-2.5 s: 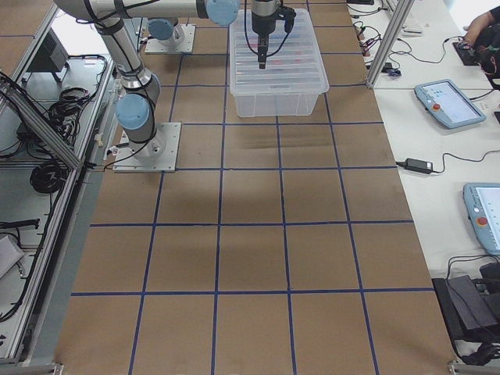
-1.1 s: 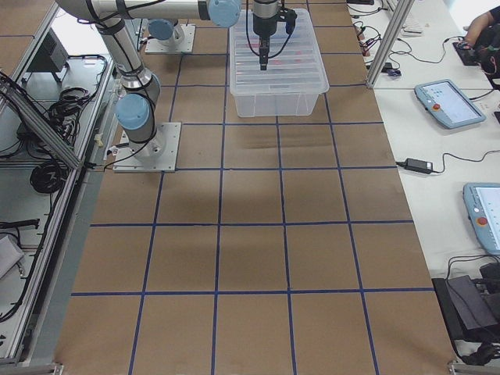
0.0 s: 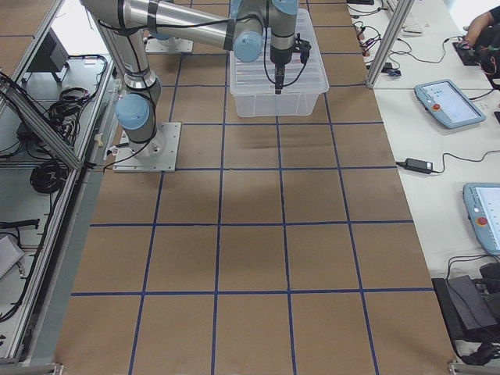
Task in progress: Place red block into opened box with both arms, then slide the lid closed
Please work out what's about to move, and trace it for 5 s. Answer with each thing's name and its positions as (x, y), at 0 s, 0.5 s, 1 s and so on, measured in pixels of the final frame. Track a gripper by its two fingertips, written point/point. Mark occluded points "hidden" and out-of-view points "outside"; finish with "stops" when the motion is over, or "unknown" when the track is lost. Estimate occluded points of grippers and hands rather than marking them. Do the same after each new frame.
clear plastic lid: (275, 48) (275, 48) (275, 48) (275, 51) (276, 59) (277, 67) (278, 72) (278, 76) stops
robot's left gripper: outside outside outside outside outside outside (266, 2)/(266, 9) (264, 13)/(264, 21) (265, 19)/(264, 25) (269, 17)/(268, 20) outside/(273, 2)
robot's right gripper: (280, 78)/(279, 94) (282, 85)/(281, 100) (282, 88)/(281, 104) (283, 91)/(282, 107) (284, 100)/(284, 116) (285, 113)/(287, 130) (285, 122)/(288, 140) (285, 125)/(289, 143) stops

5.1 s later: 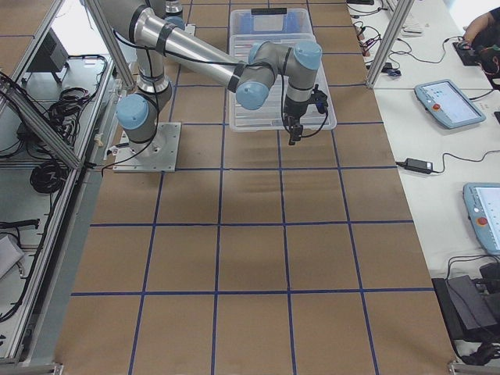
robot's left gripper: outside outside/(277, 1) (273, 20)/(273, 23) (275, 33)/(276, 37) (270, 41)/(271, 44) (269, 42)/(270, 46) (274, 30)/(275, 39) (276, 7)/(277, 17) outside outside outside
robot's right gripper: (287, 127)/(292, 144) (290, 122)/(295, 140) (291, 111)/(295, 129) (288, 108)/(291, 126) (287, 110)/(290, 128) (287, 111)/(290, 129) (287, 111)/(290, 129) (287, 111)/(290, 129) (288, 117)/(291, 135) (283, 132)/(286, 152) (280, 135)/(282, 155)

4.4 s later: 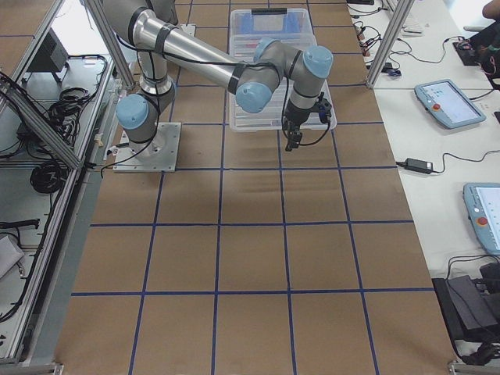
clear plastic lid: (279, 80) (279, 80) (279, 78) (278, 71) (277, 62) (276, 55) (275, 50) stops
robot's right gripper: (285, 131)/(288, 150) (280, 135)/(282, 155) (279, 132)/(282, 151) (280, 122)/(283, 140) (282, 109)/(283, 127) (281, 102)/(283, 119) (280, 97)/(282, 114) (280, 95)/(281, 111) (283, 93)/(284, 109) (289, 80)/(291, 96) (277, 62)/(277, 79)

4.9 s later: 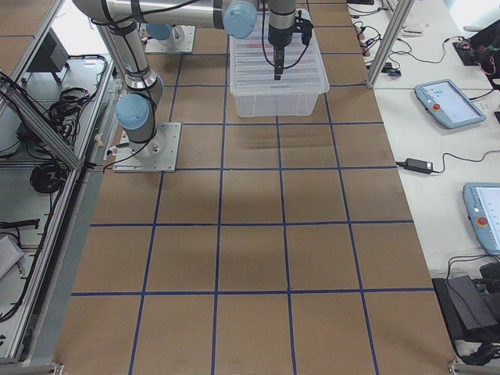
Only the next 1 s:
robot's right gripper: (278, 63)/(279, 80) (270, 51)/(269, 68) (266, 51)/(266, 67)

